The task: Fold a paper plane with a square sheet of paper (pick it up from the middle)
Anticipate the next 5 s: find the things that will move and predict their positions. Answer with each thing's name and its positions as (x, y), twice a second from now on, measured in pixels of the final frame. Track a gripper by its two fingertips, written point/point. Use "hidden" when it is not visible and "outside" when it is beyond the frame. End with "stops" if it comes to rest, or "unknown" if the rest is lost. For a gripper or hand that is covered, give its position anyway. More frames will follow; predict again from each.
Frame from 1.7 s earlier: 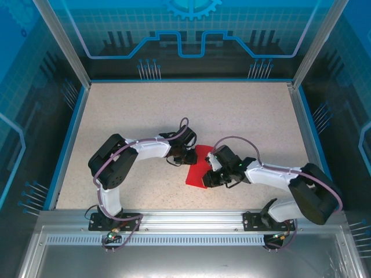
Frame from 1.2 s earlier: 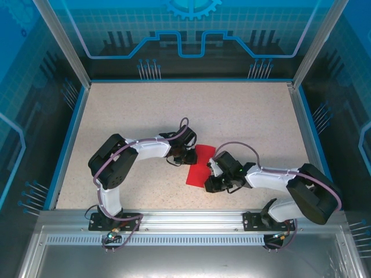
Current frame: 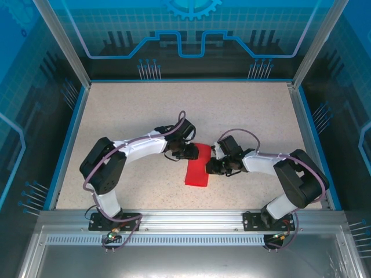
robot's left gripper: (189, 157)/(195, 157) (177, 175)/(188, 174) (183, 182)/(191, 180) (185, 179)/(188, 179) (188, 177)/(188, 177) (192, 176)/(192, 176) (198, 174)/(198, 174) (200, 171)/(200, 171) (201, 169)/(201, 169) (203, 167)/(203, 167) (204, 167)/(204, 167)
robot's right gripper: (206, 170)/(208, 170) (206, 171)/(208, 172) (206, 172)/(208, 172) (206, 171)/(208, 171) (206, 171)/(207, 171) (207, 166)/(208, 166) (207, 167)/(208, 167) (206, 168)/(207, 168) (208, 162)/(210, 162) stops

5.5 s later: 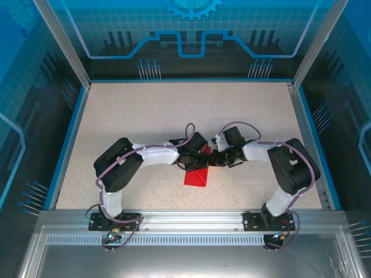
robot's right gripper: (207, 163)/(208, 163) (207, 163)/(208, 163) (208, 163)/(209, 163) (208, 163)/(209, 163) (209, 161)/(209, 161) (209, 156)/(210, 156) stops

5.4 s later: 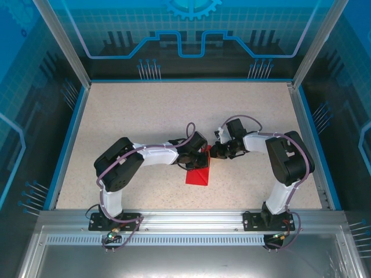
robot's left gripper: (205, 166)/(205, 166) (206, 165)/(206, 165) (206, 164)/(206, 164) (206, 166)/(206, 166) (206, 166)/(206, 166) (206, 166)/(206, 166) (205, 165)/(208, 165) (205, 165)/(208, 165) (201, 164)/(208, 163) (196, 158)/(205, 157) (194, 158)/(202, 157)
robot's right gripper: (210, 156)/(210, 156) (210, 156)/(210, 156) (210, 156)/(210, 156) (210, 156)/(210, 156) (209, 156)/(211, 156) (213, 164)/(215, 165) (206, 178)/(206, 178) (205, 181)/(205, 181) (205, 179)/(205, 179) stops

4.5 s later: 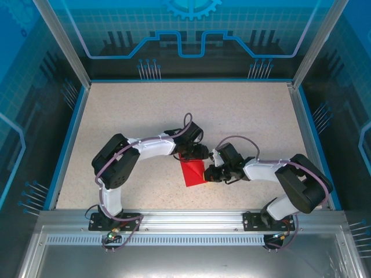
robot's left gripper: (196, 157)/(205, 157) (194, 158)/(202, 158) (196, 166)/(204, 166) (192, 167)/(199, 167) (191, 167)/(195, 167) (190, 167)/(191, 167) (190, 167)/(191, 167) (189, 168)/(189, 168) (177, 167)/(178, 167) (181, 167)/(182, 167) (191, 173)/(192, 173)
robot's right gripper: (205, 178)/(205, 178) (204, 178)/(204, 178) (203, 178)/(203, 178) (203, 178)/(203, 178) (203, 178)/(203, 178) (205, 180)/(205, 180) (197, 178)/(197, 178) stops

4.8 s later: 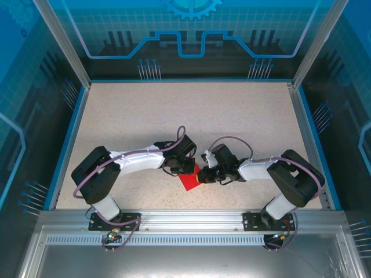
robot's left gripper: (190, 171)/(191, 171) (190, 176)/(191, 176) (186, 174)/(187, 174) (179, 171)/(179, 171) (173, 164)/(174, 163) (186, 171)/(187, 171) (188, 172)/(189, 172) (188, 171)/(189, 171) (188, 171)/(189, 171) (187, 165)/(189, 165) (184, 163)/(189, 163)
robot's right gripper: (198, 180)/(198, 180) (198, 180)/(198, 180) (198, 179)/(198, 179) (198, 180)/(198, 180) (198, 180)/(198, 180) (199, 180)/(199, 180) (199, 180)/(200, 180) (207, 178)/(208, 179) (215, 180)/(216, 181) (203, 171)/(207, 171) (198, 168)/(203, 168)

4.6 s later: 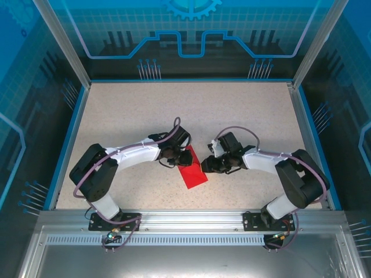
red folded paper: (191, 167) (191, 167) (191, 167) (191, 167) (191, 167) (191, 167) (191, 167) (190, 165) (190, 162) (189, 159) (193, 149)
robot's left gripper: (187, 163)/(189, 163) (183, 164)/(189, 164) (175, 172)/(184, 170) (181, 175)/(189, 171) (184, 171)/(192, 168) (183, 172)/(191, 168) (185, 169)/(189, 167) (186, 168)/(187, 168) (187, 163)/(187, 163) (186, 151)/(187, 150) (190, 143)/(191, 142)
robot's right gripper: (202, 170)/(206, 170) (198, 168)/(203, 168) (199, 169)/(200, 169) (201, 170)/(201, 170) (200, 169)/(200, 169) (201, 168)/(201, 168) (201, 169)/(201, 169) (200, 168)/(201, 169) (201, 166)/(206, 168) (199, 157)/(204, 163) (198, 146)/(200, 155)

